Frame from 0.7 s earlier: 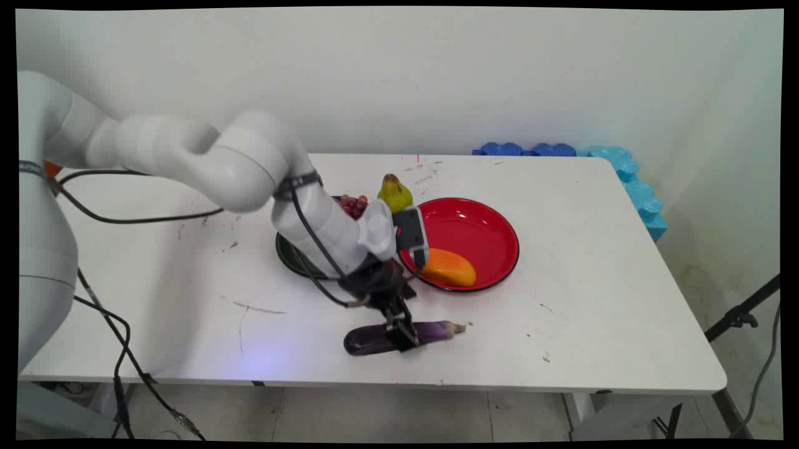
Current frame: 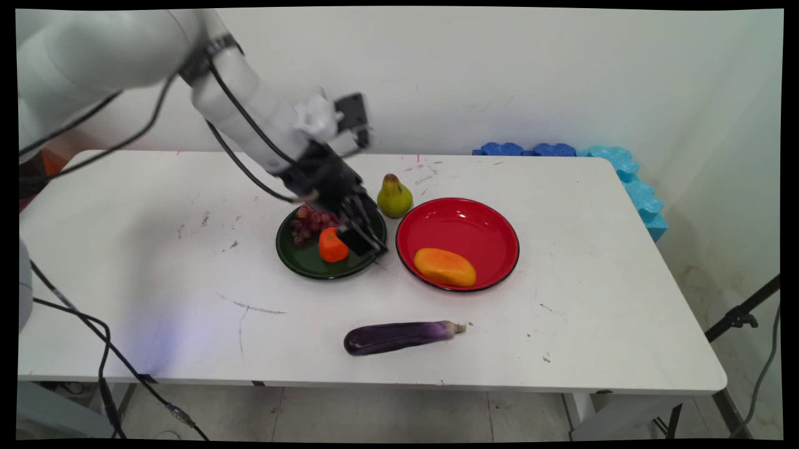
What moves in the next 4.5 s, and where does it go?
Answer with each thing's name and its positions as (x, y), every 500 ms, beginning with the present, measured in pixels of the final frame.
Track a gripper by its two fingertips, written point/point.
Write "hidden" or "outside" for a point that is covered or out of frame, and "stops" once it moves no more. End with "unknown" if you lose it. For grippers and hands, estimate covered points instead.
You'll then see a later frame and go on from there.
orange pepper: (333, 244) (333, 244) (333, 244) (333, 244) (333, 244) (337, 242) (345, 230) (368, 214) (383, 238) (386, 261)
robot gripper: (378, 258)/(381, 229) (351, 250)/(359, 220) (323, 242)/(336, 211) (326, 247)/(339, 218) (333, 254)/(343, 226) (336, 251)/(343, 228) (344, 239)/(349, 219) (367, 223)/(371, 201) (383, 248)/(385, 226) (387, 271)/(388, 248)

